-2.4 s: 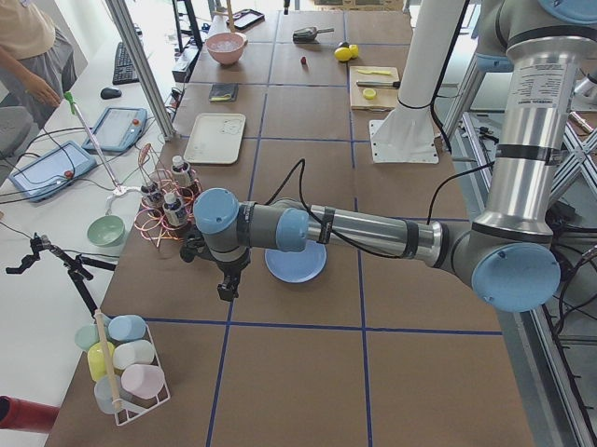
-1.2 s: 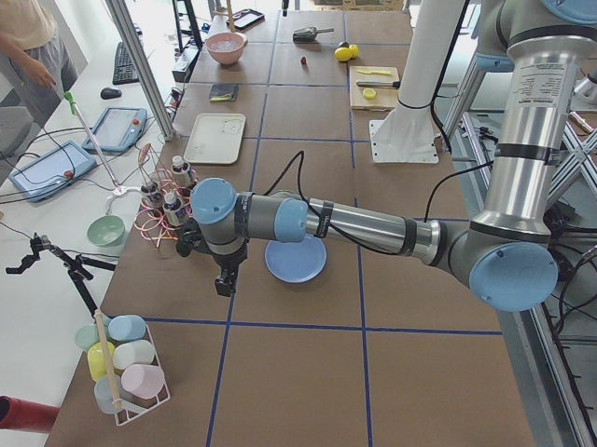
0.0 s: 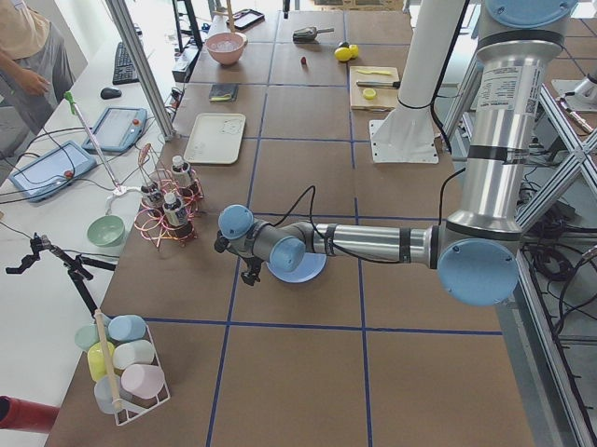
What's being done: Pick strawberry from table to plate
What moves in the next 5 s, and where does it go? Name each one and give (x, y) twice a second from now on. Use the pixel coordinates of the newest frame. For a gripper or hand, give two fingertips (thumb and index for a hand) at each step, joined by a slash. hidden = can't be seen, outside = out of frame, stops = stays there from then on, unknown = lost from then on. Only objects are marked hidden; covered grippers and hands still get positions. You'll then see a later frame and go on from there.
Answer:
blue plate: (296, 258) (296, 258) (296, 258) (295, 256) (291, 219) (286, 182) (285, 157) (290, 148) (295, 140) stops
human hand on the left: (49, 83)/(46, 92) (49, 83)/(47, 92) (50, 83)/(49, 92) (51, 84)/(51, 92) (53, 82)/(53, 91) (55, 81)/(55, 89) (57, 78)/(58, 87) (60, 74)/(61, 82) (64, 69)/(64, 78) (64, 67)/(64, 75) (55, 68)/(55, 77)
robot's left gripper: (257, 280)/(270, 255) (264, 285)/(276, 261) (271, 287)/(282, 265) (276, 286)/(283, 274) (278, 270)/(279, 268) (280, 223)/(281, 221) (280, 166)/(280, 165) (290, 147)/(290, 145) (294, 149)/(294, 148) (298, 153)/(298, 151) (293, 157)/(293, 142)
robot's right gripper: (286, 22)/(284, 16) (286, 23)/(284, 16) (286, 23)/(284, 17) (286, 23)/(284, 17) (286, 23)/(284, 17) (286, 23)/(284, 17) (286, 25)/(284, 18) (286, 25)/(284, 19) (286, 26)/(284, 19) (286, 26)/(284, 19) (286, 35)/(284, 28)

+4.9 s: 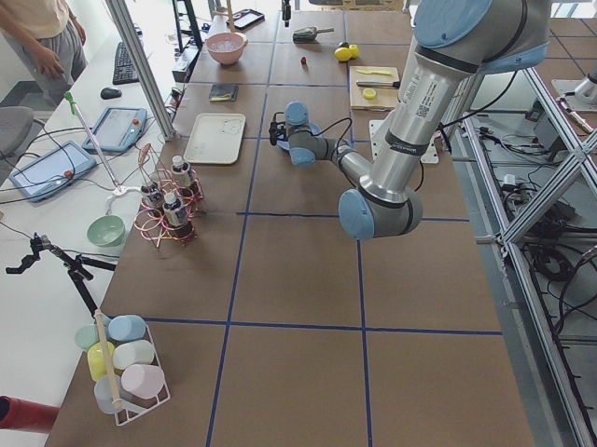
red strawberry: (303, 61) (303, 61) (303, 61) (303, 61) (303, 61) (300, 63) (296, 66) (292, 70) (290, 90) (290, 110) (293, 129)
human hand on the left: (61, 66)/(61, 75) (40, 74)/(41, 82) (20, 81)/(21, 89) outside (5, 97)/(7, 103) (12, 94)/(14, 101) (20, 90)/(22, 97) (28, 86)/(30, 94) (25, 99)/(27, 107) (24, 105)/(26, 114) (28, 103)/(29, 112)
human hand on the right: (81, 39)/(84, 46) (74, 40)/(78, 46) (67, 42)/(71, 47) (37, 57)/(43, 63) (27, 50)/(32, 56) (33, 49)/(38, 55) (40, 50)/(45, 56) (48, 51)/(53, 57) (36, 59)/(41, 64) (28, 63)/(33, 68) (27, 61)/(32, 67)
robot's left gripper: (297, 155)/(297, 147) (279, 155)/(279, 137) (275, 152)/(276, 134) (275, 150)/(276, 131) (275, 150)/(276, 131) (275, 149)/(276, 130) (275, 149)/(276, 130) (274, 147)/(275, 128) (265, 165)/(270, 146) (252, 200)/(262, 183) (249, 216)/(260, 198)
robot's right gripper: (286, 30)/(284, 24) (285, 46)/(286, 41) (293, 57)/(295, 50) (300, 65)/(302, 58) (301, 67)/(302, 60) (302, 67)/(303, 61) (302, 67)/(303, 63) (292, 73)/(294, 71) (286, 94)/(289, 93) (290, 114)/(293, 112) (291, 135)/(294, 132)

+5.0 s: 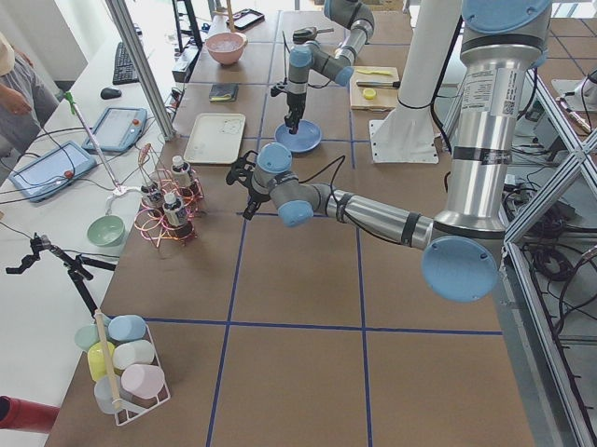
human hand on the left: (28, 103)/(29, 112) (34, 91)/(35, 100) (39, 83)/(40, 92) (43, 79)/(44, 87) (45, 76)/(46, 85) (45, 76)/(46, 86) (46, 76)/(46, 86) (45, 78)/(46, 89) (45, 80)/(47, 92) (48, 86)/(51, 97) (53, 93)/(55, 103)
human hand on the right: (27, 61)/(32, 67) (44, 55)/(49, 61) (55, 52)/(60, 57) (59, 51)/(64, 56) (61, 50)/(66, 56) (61, 50)/(65, 55) (60, 49)/(64, 54) (61, 51)/(65, 56) (62, 53)/(67, 59) stops
robot's left gripper: (249, 216)/(260, 198) (249, 216)/(260, 198) (248, 216)/(260, 198) (249, 216)/(260, 198) (247, 225)/(259, 206) (236, 255)/(252, 237) (236, 289)/(250, 265) (253, 299)/(264, 269) (273, 303)/(282, 272) (273, 304)/(283, 273) (261, 299)/(273, 269)
robot's right gripper: (291, 135)/(294, 132) (296, 142)/(299, 138) (294, 142)/(298, 138) (290, 138)/(299, 129) (284, 85)/(294, 79) (285, 37)/(291, 31) (290, 16)/(292, 9) (295, 12)/(295, 4) (299, 14)/(299, 7) (304, 17)/(305, 10) (303, 17)/(304, 10)

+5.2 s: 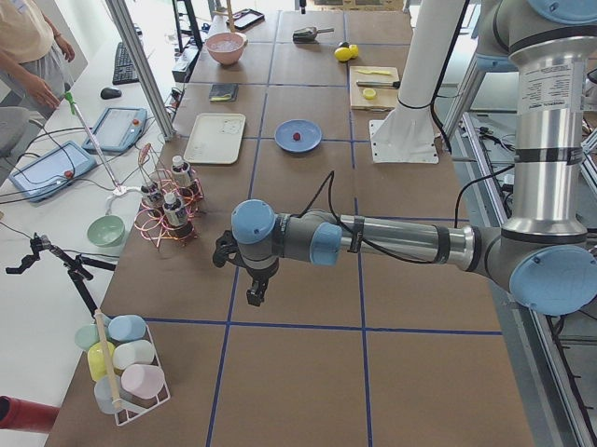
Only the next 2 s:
human hand on the right: (65, 56)/(70, 62) (69, 55)/(76, 61) (72, 55)/(83, 61) (74, 55)/(89, 61) (79, 55)/(93, 61)

